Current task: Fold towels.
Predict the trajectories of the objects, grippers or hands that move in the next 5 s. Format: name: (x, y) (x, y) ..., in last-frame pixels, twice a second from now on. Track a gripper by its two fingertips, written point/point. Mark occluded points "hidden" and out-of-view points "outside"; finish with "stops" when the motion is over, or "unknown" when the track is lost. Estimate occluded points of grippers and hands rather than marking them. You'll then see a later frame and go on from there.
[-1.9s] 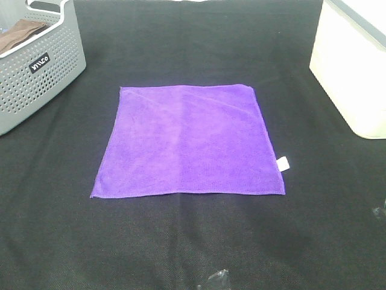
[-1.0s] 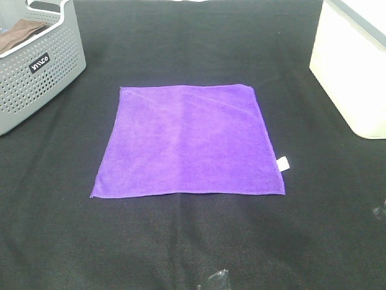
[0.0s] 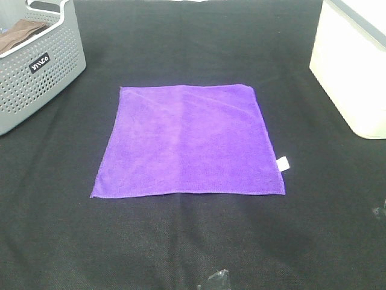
left gripper: outside outside outside outside outside (17, 152)/(0, 169) (57, 138)/(24, 157) (72, 138)/(37, 158) (101, 156)/(66, 174) (105, 166)/(71, 184) (121, 167)/(86, 183)
right gripper: outside outside outside outside outside (297, 148)/(346, 158) (292, 125)/(337, 143) (283, 129)/(324, 150) (276, 143)/(315, 165) (273, 154)/(309, 177) (269, 155)/(304, 178)

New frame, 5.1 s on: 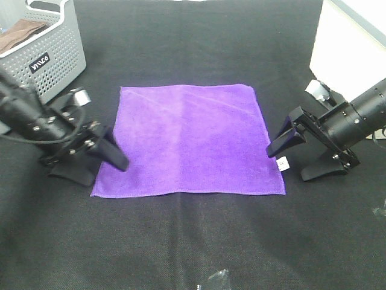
left gripper: (127, 166)/(92, 182) (156, 164)/(119, 180) (153, 169)/(126, 180) (141, 176)/(126, 183) (127, 184)/(122, 186) (122, 168)/(117, 171) (116, 153)/(112, 155) (119, 141)/(116, 144) (124, 131)/(121, 133) (128, 121)/(125, 124) (130, 117)/(120, 119)
right gripper: (268, 154)/(303, 178) (238, 159)/(271, 176) (249, 170)/(266, 176) (256, 175)/(265, 177) (260, 178)/(265, 179) (262, 158)/(266, 159) (263, 139)/(268, 140) (258, 129)/(262, 130) (252, 122)/(256, 123) (248, 116)/(252, 117) (249, 119)/(259, 122)

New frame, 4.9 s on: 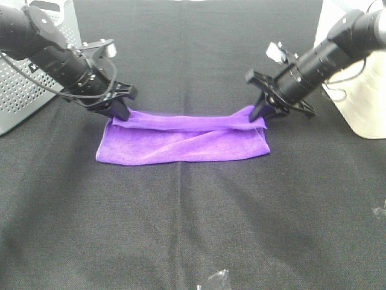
purple towel: (183, 138) (183, 139) (183, 139) (183, 139) (183, 139) (183, 139) (183, 139) (184, 139) (185, 139) (185, 139) (156, 141)
left gripper: (128, 117)/(124, 119) (136, 117)/(108, 120) (129, 124)/(98, 123) (126, 132)/(92, 132) (113, 122)/(74, 123) (114, 126)/(78, 132) (116, 130)/(83, 141) (121, 134)/(99, 142) (128, 137)/(117, 142) (126, 144)/(121, 147) (89, 138)/(85, 140)
right gripper: (250, 119)/(254, 120) (248, 118)/(273, 127) (251, 106)/(279, 117) (262, 83)/(292, 94) (286, 64)/(324, 71) (322, 76)/(353, 84) (358, 88)/(382, 97) (363, 84)/(385, 93) (364, 77)/(385, 88) (364, 73)/(385, 85) (364, 73)/(385, 85)

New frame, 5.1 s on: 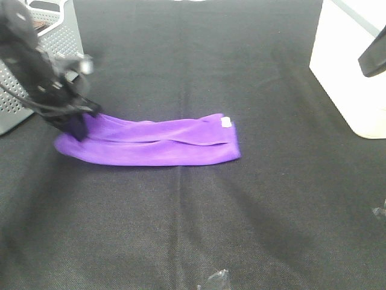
purple towel: (151, 141) (151, 137) (169, 137) (183, 138) stops
left gripper: (84, 137)/(80, 139) (108, 107)/(104, 110) (167, 115)/(163, 117) (223, 114)/(208, 116) (234, 85)/(196, 85) (156, 38)/(115, 33) outside outside outside outside outside
right gripper: (364, 73)/(385, 85) (364, 73)/(385, 85) (364, 73)/(385, 85) (364, 73)/(385, 85) (367, 73)/(385, 84) (378, 72)/(385, 84) outside outside outside outside outside

